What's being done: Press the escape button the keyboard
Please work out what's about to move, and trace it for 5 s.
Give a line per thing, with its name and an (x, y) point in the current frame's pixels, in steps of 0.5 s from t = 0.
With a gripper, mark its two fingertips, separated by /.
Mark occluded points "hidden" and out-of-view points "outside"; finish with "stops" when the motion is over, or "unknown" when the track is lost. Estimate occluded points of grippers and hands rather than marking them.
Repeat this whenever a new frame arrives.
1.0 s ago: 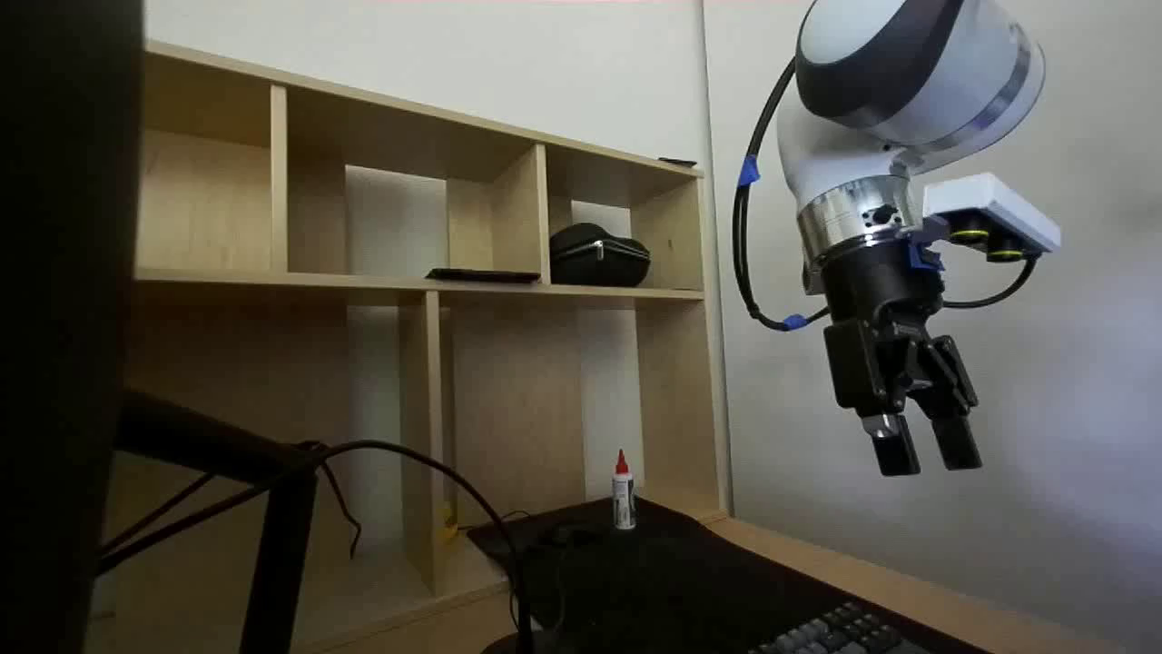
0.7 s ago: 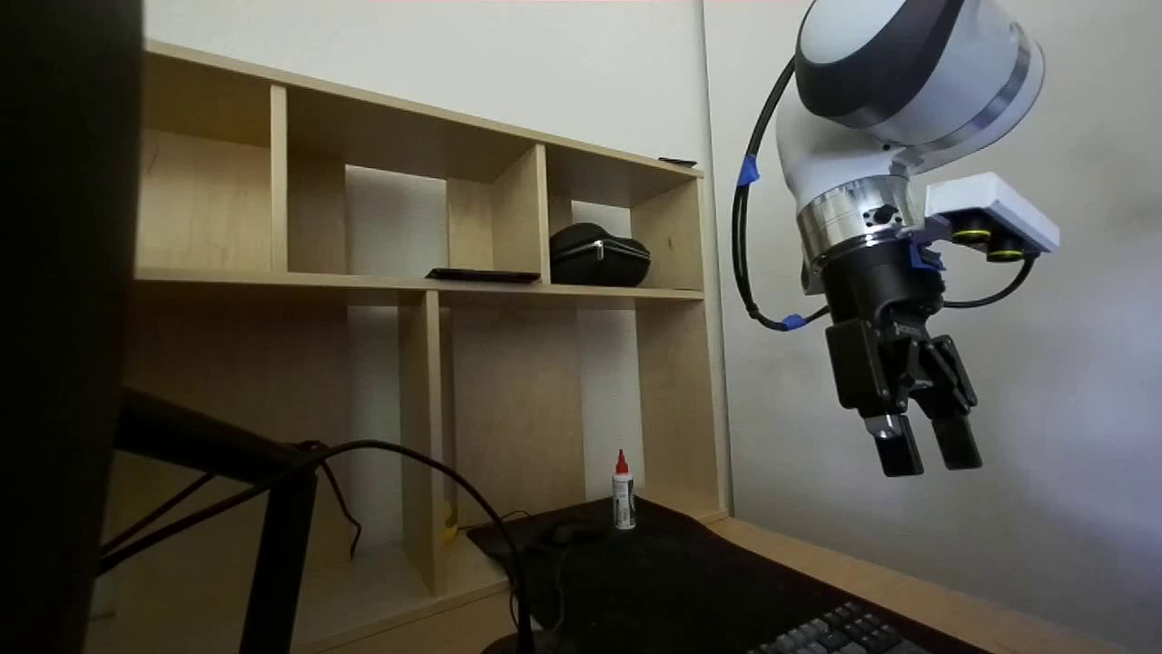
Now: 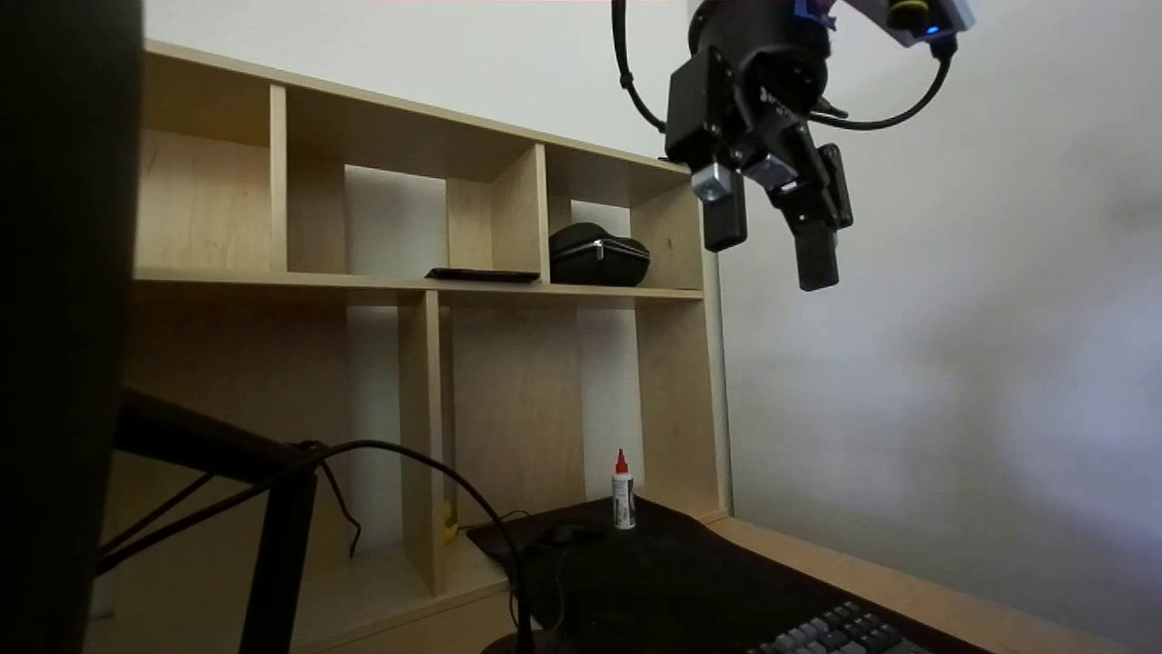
gripper: (813, 288)/(731, 250) (812, 291)/(730, 255) (785, 342)/(687, 320) (752, 406)/(647, 391) (729, 439)/(615, 419) (696, 453)/(588, 429) (672, 511)/(581, 481) (653, 529)/(575, 493) (645, 611)/(570, 571) (638, 634)/(569, 593) outside/(566, 635)

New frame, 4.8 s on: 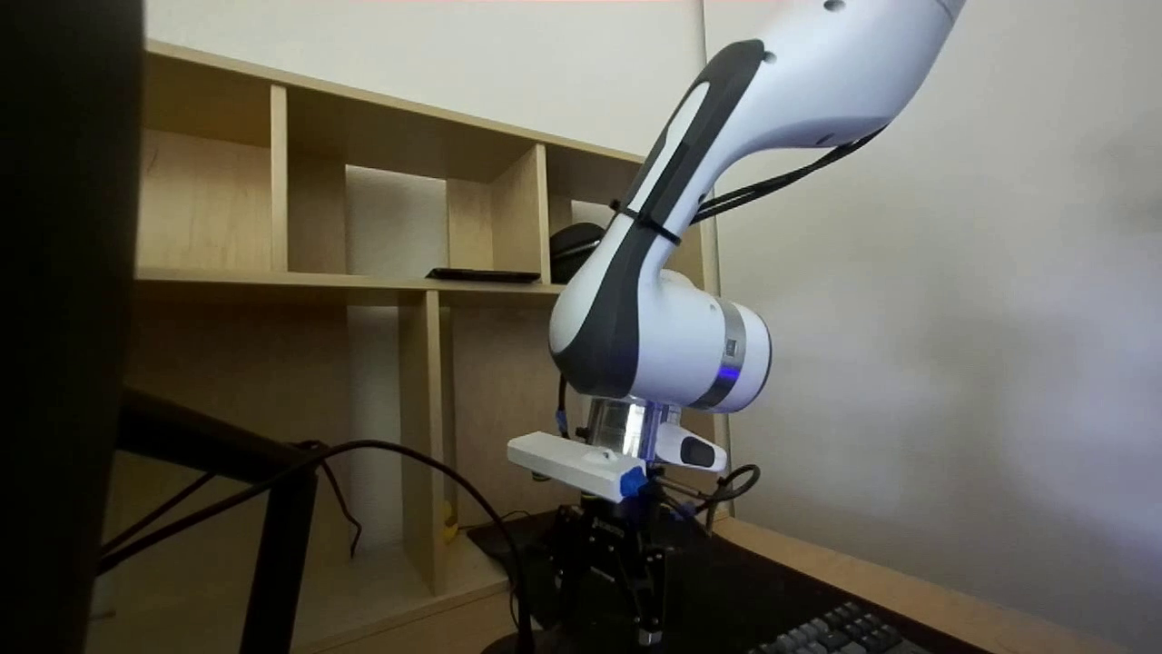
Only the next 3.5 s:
gripper: outside/(567, 620) outside/(565, 638) outside outside/(575, 645) outside/(577, 647) outside/(575, 646) outside/(575, 650) outside/(562, 625)

